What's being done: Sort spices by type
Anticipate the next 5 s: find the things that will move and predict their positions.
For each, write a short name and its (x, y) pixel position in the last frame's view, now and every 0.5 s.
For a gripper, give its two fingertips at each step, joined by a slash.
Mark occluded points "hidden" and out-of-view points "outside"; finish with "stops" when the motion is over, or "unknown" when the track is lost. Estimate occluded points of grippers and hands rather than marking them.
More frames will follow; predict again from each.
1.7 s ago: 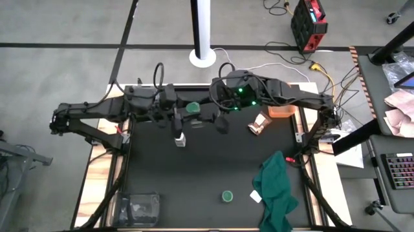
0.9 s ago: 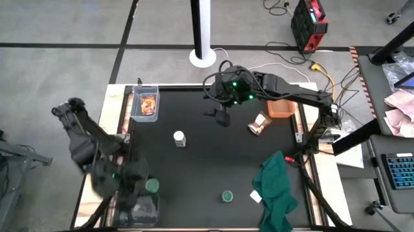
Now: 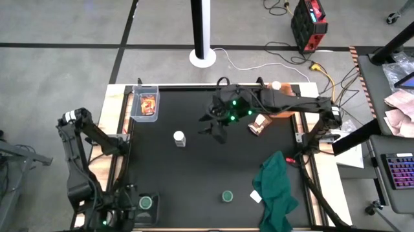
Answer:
robot's left gripper: (150, 198)/(149, 209) (154, 197)/(154, 207) (155, 194)/(155, 204) (154, 195)/(153, 205) (155, 193)/(154, 202) (154, 194)/(153, 207) (151, 199)/(150, 210) (148, 199)/(146, 211) (140, 186)/(140, 187) (141, 194)/(141, 194) (145, 199)/(145, 199)
robot's right gripper: (199, 131)/(200, 121) (196, 140)/(198, 128) (196, 140)/(198, 128) (196, 139)/(198, 128) (196, 139)/(198, 127) (195, 138)/(197, 126) stops

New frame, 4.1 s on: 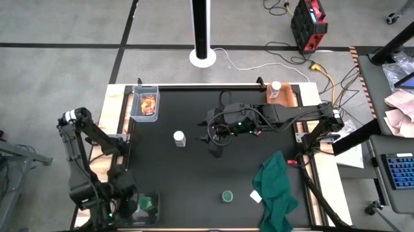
robot's left gripper: (136, 189)/(137, 189) (142, 194)/(142, 194) (146, 199)/(146, 199) (148, 202)/(148, 202) (146, 193)/(146, 193) (148, 200)/(148, 200) (148, 199)/(148, 199) (161, 170)/(161, 170) (173, 168)/(173, 168) (180, 115)/(180, 115) (174, 108)/(174, 108)
robot's right gripper: (195, 136)/(197, 125) (195, 135)/(197, 122) (195, 135)/(197, 122) (195, 134)/(197, 123) (195, 135)/(197, 123) (195, 135)/(197, 123) (195, 133)/(198, 122) (197, 121)/(201, 112) (217, 120)/(223, 112) (236, 110)/(243, 103) (238, 111)/(245, 103)

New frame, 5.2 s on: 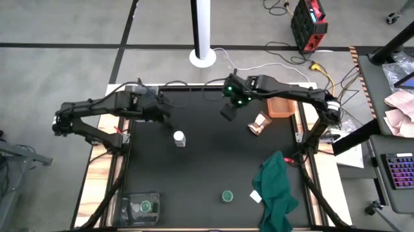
white-capped spice bottle: (180, 139) (180, 139) (180, 139) (180, 139) (180, 139) (179, 139) (179, 136) (205, 89) (258, 79) hidden hidden
robot's left gripper: (171, 114)/(171, 114) (166, 112)/(166, 112) (163, 105)/(163, 105) (164, 104)/(164, 104) (167, 103)/(167, 103) (168, 99)/(168, 99) (164, 96)/(164, 96) (155, 88)/(155, 88) (157, 89)/(157, 89) (166, 90)/(166, 90) (167, 89)/(167, 89)
robot's right gripper: (226, 111)/(232, 103) (185, 124)/(187, 113) (179, 136)/(181, 123) (176, 144)/(179, 130) (177, 143)/(179, 131) (179, 141)/(180, 135) (178, 137)/(179, 131) (201, 92)/(205, 87) (252, 79)/(259, 77) (277, 88)/(284, 88) (279, 95)/(286, 95)

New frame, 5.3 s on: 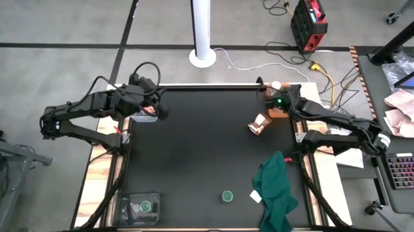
robot's left gripper: (166, 87)/(166, 87) (165, 86)/(165, 86) (170, 87)/(170, 87) (182, 102)/(182, 102) (196, 111)/(196, 111) (195, 99)/(195, 99) (194, 97)/(194, 97) (194, 95)/(194, 95) stops
robot's right gripper: (277, 97)/(284, 97) (276, 99)/(282, 100) (272, 101)/(282, 101) (272, 93)/(283, 92) (254, 110)/(261, 106) (251, 130)/(258, 125) (254, 137)/(261, 132) (254, 134)/(254, 133) (249, 114)/(249, 114) (246, 116)/(248, 115) (242, 121)/(250, 116)

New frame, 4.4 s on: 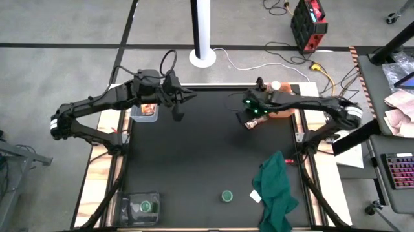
orange spice packet: (256, 120) (256, 120) (256, 120) (253, 118) (239, 102) (234, 103) (229, 105) (225, 106) (221, 105) (215, 100) (209, 94)
robot's left gripper: (197, 94)/(197, 94) (197, 94)/(197, 94) (196, 94)/(196, 94) (197, 93)/(197, 93) (197, 96)/(196, 97) (205, 94)/(202, 100) (218, 97)/(211, 103) (219, 98)/(212, 105) (217, 103)/(212, 107) (214, 105)/(214, 105) (207, 90)/(207, 90)
robot's right gripper: (247, 115)/(248, 115) (244, 121)/(250, 116) (244, 124)/(251, 120) (246, 123)/(247, 123) (233, 103)/(233, 103) (239, 106)/(238, 105) (236, 110)/(234, 110) (229, 111)/(228, 110) (228, 111)/(227, 110) (224, 112)/(223, 111) (223, 110)/(217, 108)

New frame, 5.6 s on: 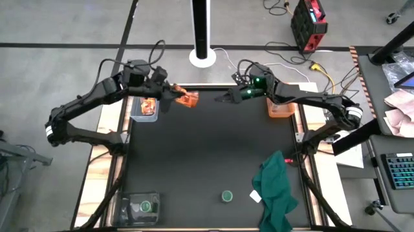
orange spice packet: (186, 97) (195, 99) (200, 101) (200, 98) (190, 90) (148, 101) (145, 101) (146, 102) (147, 103) (148, 103) hidden
robot's left gripper: (184, 94)/(184, 94) (195, 101)/(195, 101) (200, 97)/(200, 97) (197, 94)/(197, 94) (192, 86)/(192, 86) (150, 89)/(150, 89) (143, 90)/(143, 90) (142, 90)/(142, 90) (139, 87)/(143, 89) (150, 83)/(155, 85) (171, 104)/(174, 108)
robot's right gripper: (215, 99)/(216, 99) (209, 97)/(207, 94) (210, 99)/(208, 96) (209, 96)/(209, 96) (210, 96)/(209, 94) (215, 104)/(217, 101) (215, 104)/(216, 101) (215, 104)/(216, 101) (215, 103)/(216, 100) (216, 106)/(218, 104) (223, 123)/(224, 119)

